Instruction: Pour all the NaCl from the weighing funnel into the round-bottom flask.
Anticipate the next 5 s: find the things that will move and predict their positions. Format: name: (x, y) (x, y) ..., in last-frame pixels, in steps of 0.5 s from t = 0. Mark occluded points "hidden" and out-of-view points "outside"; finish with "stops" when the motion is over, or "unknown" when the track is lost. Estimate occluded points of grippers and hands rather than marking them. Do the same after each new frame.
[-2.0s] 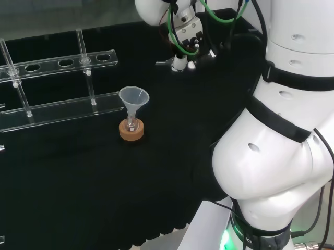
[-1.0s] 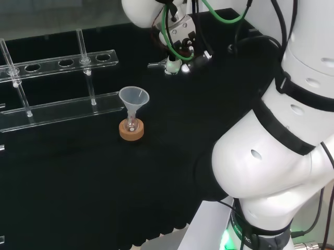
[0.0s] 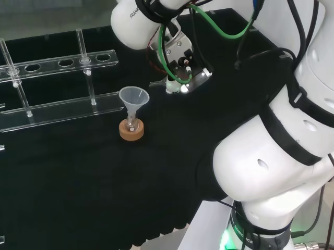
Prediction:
glass weighing funnel: (166, 83) (165, 84) (161, 86) (158, 86) (154, 86) (151, 83) (146, 74) (150, 80) (150, 84) (145, 87) (143, 90)
robot's hand: (178, 88) (177, 90) (174, 92) (172, 92) (171, 90) (166, 87) (158, 73) (168, 80) (167, 82) (160, 82) (160, 81)

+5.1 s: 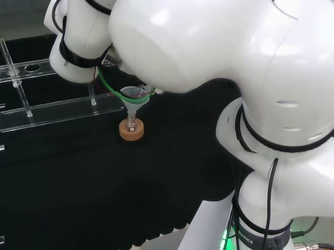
robot's hand: (160, 81) (159, 79) (157, 78) (155, 77) (153, 75) (152, 72) (150, 73) (149, 73) stops

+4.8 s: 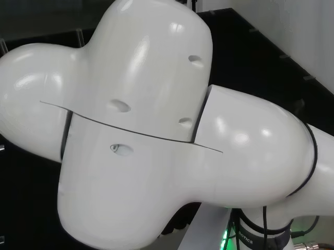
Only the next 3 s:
robot's hand: (147, 72) (148, 72) (150, 71) (150, 71) (153, 70) (159, 67) (168, 62)

